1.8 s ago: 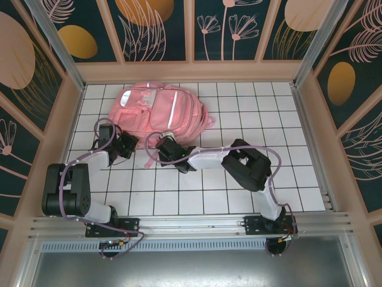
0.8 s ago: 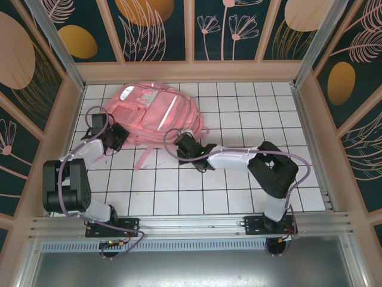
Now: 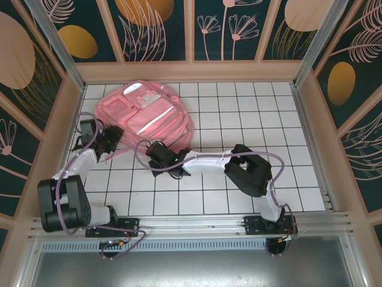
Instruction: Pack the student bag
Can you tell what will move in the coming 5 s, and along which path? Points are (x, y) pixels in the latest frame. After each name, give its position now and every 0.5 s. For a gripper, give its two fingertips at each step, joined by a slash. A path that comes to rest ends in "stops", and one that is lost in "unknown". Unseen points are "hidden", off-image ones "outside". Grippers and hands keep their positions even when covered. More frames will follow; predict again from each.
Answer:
pink backpack: (146, 115) (146, 115) (146, 115) (145, 117) (159, 114) (160, 116) (158, 117) stops
robot's left gripper: (118, 140)/(122, 132) (141, 148)/(144, 139) (143, 147)/(144, 147) (145, 144)/(145, 143) (155, 138)/(155, 138) (131, 137)/(131, 137) (127, 148)/(133, 141) (146, 153)/(150, 144) (151, 149)/(151, 149) (142, 150)/(142, 149) (143, 150)/(143, 150)
robot's right gripper: (156, 163)/(156, 163) (156, 163)/(156, 163) (166, 158)/(166, 158) (193, 139)/(193, 139) (199, 146)/(200, 146) (172, 160)/(172, 160) (164, 161)/(164, 160) (163, 161)/(164, 161) (166, 160)/(167, 160) (206, 139)/(206, 139) (186, 145)/(193, 142)

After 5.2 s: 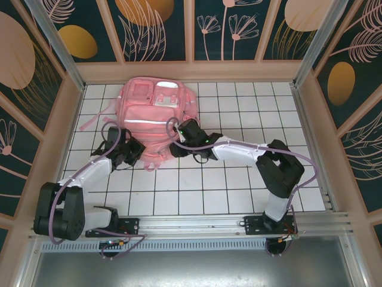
robot's left gripper: (144, 149)/(144, 149) (144, 149)/(144, 149) (144, 149)/(144, 149) (143, 149)/(144, 149) (144, 148)/(144, 148) (141, 148)/(141, 148) (143, 146)/(143, 146) (149, 144)/(149, 144) (150, 144)/(150, 144) stops
robot's right gripper: (173, 149)/(181, 146) (161, 159)/(166, 156) (158, 161)/(164, 159) (163, 158)/(163, 158) (178, 149)/(178, 149) (176, 152)/(178, 151) (167, 142)/(170, 141) (168, 144)/(175, 143) (161, 151)/(168, 151) (166, 151)/(167, 151) (176, 150)/(184, 150)

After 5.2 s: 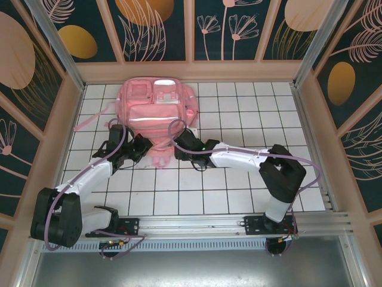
robot's left gripper: (152, 145)/(152, 145) (152, 145)/(152, 145) (152, 145)/(152, 145) (151, 145)/(152, 145) (150, 144)/(150, 144) (148, 145)/(148, 145) (150, 144)/(150, 144) (150, 144)/(150, 144) (148, 145)/(149, 145) (142, 148)/(142, 148) (141, 147)/(141, 147)
robot's right gripper: (179, 150)/(189, 150) (172, 147)/(179, 147) (172, 149)/(178, 148) (172, 152)/(173, 152) (166, 154)/(166, 154) (168, 157)/(168, 157) (166, 155)/(167, 155) (162, 158)/(163, 158) (195, 142)/(195, 142) (219, 123)/(219, 123) (198, 131)/(207, 129)

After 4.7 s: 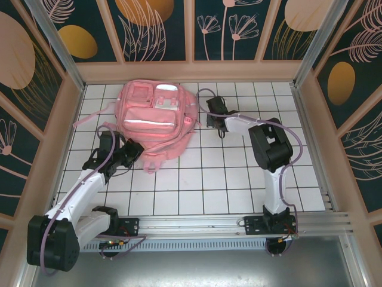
pink backpack: (156, 119) (155, 118) (155, 118) (155, 118) (155, 118) (155, 116) (162, 116) (180, 119) (193, 121) stops
robot's left gripper: (143, 149)/(143, 149) (139, 145)/(139, 145) (139, 146)/(139, 145) (139, 146)/(139, 145) (140, 145)/(140, 145) (139, 144)/(139, 144) (149, 141)/(149, 141) (171, 143)/(172, 142) (156, 118)/(171, 108) (98, 119)/(119, 109) (98, 137)/(118, 131)
robot's right gripper: (216, 120)/(217, 120) (189, 136)/(198, 133) (189, 138)/(198, 133) (186, 135)/(193, 131) (189, 137)/(189, 137) (199, 125)/(199, 125) (203, 119)/(203, 119) (226, 122)/(227, 122) (238, 109)/(255, 113) (255, 112)/(276, 118) (262, 131)/(282, 137)

